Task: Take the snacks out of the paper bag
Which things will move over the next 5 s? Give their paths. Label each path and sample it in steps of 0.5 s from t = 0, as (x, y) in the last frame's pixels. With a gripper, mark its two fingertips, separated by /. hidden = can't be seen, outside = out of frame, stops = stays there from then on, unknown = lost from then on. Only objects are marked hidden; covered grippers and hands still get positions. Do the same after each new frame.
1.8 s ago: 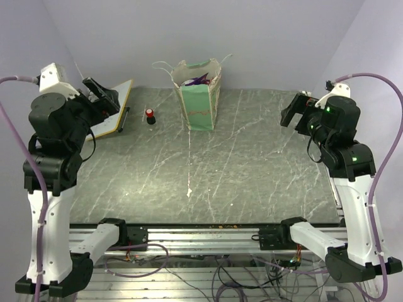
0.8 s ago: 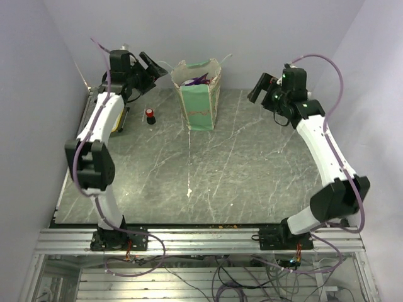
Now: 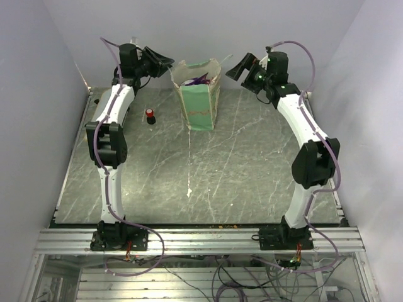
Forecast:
green paper bag: (197, 94) (197, 94) (197, 94) (196, 97) (184, 116) (165, 143) (160, 143) stops
purple Fox's candy packet: (196, 84) (196, 84) (197, 84) (195, 87) (184, 106) (166, 132) (158, 136) stops
purple and red Fox's candy packet: hidden hidden hidden (203, 90) (201, 96) hidden (167, 138) stops
robot's left gripper: (173, 67)/(175, 62) (171, 60)/(172, 59) (171, 61)/(171, 61) (169, 60)/(169, 60) (159, 72)/(159, 72) (138, 97)/(138, 97) (129, 119)/(129, 119) (113, 122)/(118, 119) (105, 126)/(117, 118) (114, 126)/(120, 121) (109, 120)/(110, 120)
robot's right gripper: (227, 74)/(241, 84) (212, 61)/(223, 70) (211, 61)/(212, 62) (222, 63)/(223, 64) (194, 86)/(194, 86) (179, 108)/(180, 108) (175, 119)/(176, 119) (179, 118)/(180, 118) stops

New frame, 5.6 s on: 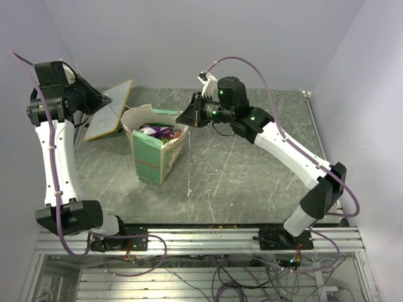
green paper bag: (154, 142) (150, 144) (150, 150) (152, 158) (151, 156) (151, 158) (151, 156) (150, 155) (149, 155) (148, 154) (144, 150)
purple Fox's candy packet: (154, 133) (151, 136) (152, 144) (159, 153) (156, 151) (158, 153) (157, 151) (156, 151) (154, 151) (152, 147) (155, 134)
purple and red Fox's candy packet: (164, 137) (159, 141) (157, 145) hidden hidden hidden hidden hidden hidden hidden hidden
robot's left gripper: (110, 99)/(110, 99) (120, 84)/(120, 84) (139, 103)/(139, 103) (143, 128)/(143, 128) (130, 115)/(130, 115) (124, 119)/(124, 119) (119, 121)/(119, 121) (114, 118)/(114, 118) (113, 113)/(113, 113) stops
robot's right gripper: (176, 120)/(177, 120) (175, 135)/(176, 135) (180, 172)/(181, 171) (179, 176)/(179, 176) (172, 167)/(173, 167) (175, 163)/(186, 158) (195, 160)/(215, 149) (173, 157)/(177, 139) (166, 163)/(163, 147) (159, 154)/(158, 148) (158, 141)/(158, 140)

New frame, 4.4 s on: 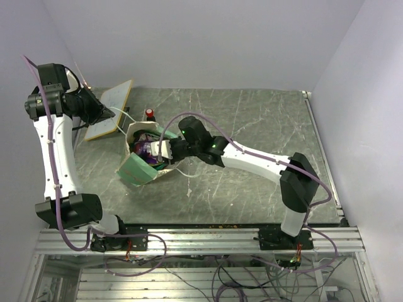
green paper bag: (149, 154) (144, 151) (136, 146) (138, 146) (145, 147) (149, 151) (148, 150) (146, 149) (145, 148) (147, 150) (148, 151)
purple Fox's candy packet: (152, 150) (155, 136) (159, 122) (207, 92) (275, 125) (286, 151) (281, 153) (278, 153) stops
purple and red Fox's candy packet: hidden hidden (145, 147) (147, 147) (151, 148) (154, 152) (153, 151) stops
robot's left gripper: (114, 114)/(114, 114) (113, 114)/(113, 114) (113, 111)/(113, 111) (115, 108)/(115, 108) (121, 102)/(121, 102) (131, 111)/(131, 111) (132, 112)/(132, 112) (134, 115)/(134, 115) (134, 112)/(134, 112) (136, 112)/(136, 112) (138, 113)/(138, 113)
robot's right gripper: (160, 156)/(159, 149) (158, 142)/(158, 141) (170, 119)/(171, 118) (207, 88)/(208, 88) (279, 121)/(280, 121) (277, 146)/(279, 146) (244, 132)/(259, 133) (192, 123)/(203, 116) (153, 144)/(155, 126) (155, 151)/(153, 137) (154, 154)/(153, 143)

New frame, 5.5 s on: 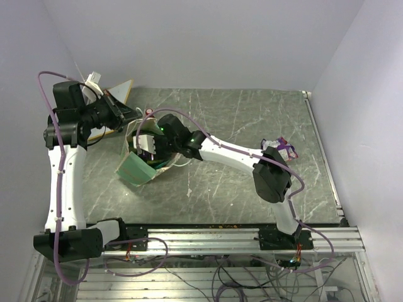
purple Fox's candy packet: (278, 153) (278, 153) (278, 153) (278, 153) (278, 153) (278, 153) (277, 153) (277, 150) (280, 147) (282, 147) (284, 146)
purple and red Fox's candy packet: (150, 154) (147, 150) (145, 143) (151, 132) (189, 109) (248, 110) (277, 134) (281, 143) (283, 141) stops
robot's right gripper: (151, 156)/(150, 147) (149, 148)/(149, 147) (148, 135)/(148, 134) (156, 129)/(157, 128) (190, 107)/(191, 106) (273, 116)/(274, 116) (282, 125)/(283, 126) (286, 148)/(286, 149) (289, 143)/(289, 144) (291, 148)/(291, 149) (292, 135)/(292, 136)

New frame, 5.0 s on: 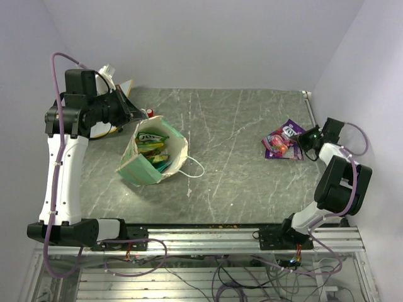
purple and red Fox's candy packet: (283, 138) (284, 143) (285, 143) (286, 139) (288, 136) (289, 140) (290, 144) stops
robot's left gripper: (146, 116)/(146, 116) (146, 116)/(146, 116) (146, 116)/(146, 116) (147, 115)/(147, 115) (147, 114)/(147, 114) (147, 115)/(147, 115) (147, 115)/(147, 115) (148, 115)/(148, 115) (155, 120)/(155, 120) (152, 129)/(152, 129) (150, 134)/(150, 134)
robot's right gripper: (291, 137)/(292, 138) (291, 148)/(292, 149) (294, 144)/(294, 145) (294, 118)/(294, 119) (296, 132)/(296, 133) (297, 146)/(297, 147) (297, 146)/(301, 159) (281, 130)/(296, 141) (194, 129)/(206, 128) (182, 159)/(192, 156) (166, 191)/(170, 187)

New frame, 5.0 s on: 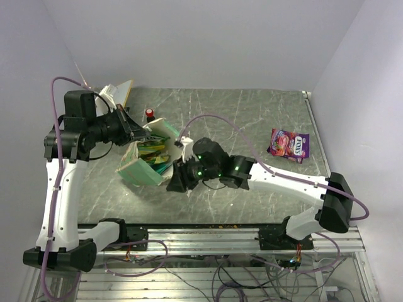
green paper bag: (152, 154) (155, 155) (154, 154) (154, 154) (155, 155) (155, 161) (152, 170) stops
robot's right gripper: (167, 189)/(171, 185) (166, 194)/(177, 182) (198, 164)/(212, 158) (196, 170)/(206, 165) (194, 162)/(205, 156) (193, 179)/(194, 178) (167, 195)/(171, 191) (173, 176)/(184, 163) (154, 169)/(162, 157) (149, 178)/(155, 164) (153, 175)/(157, 167)

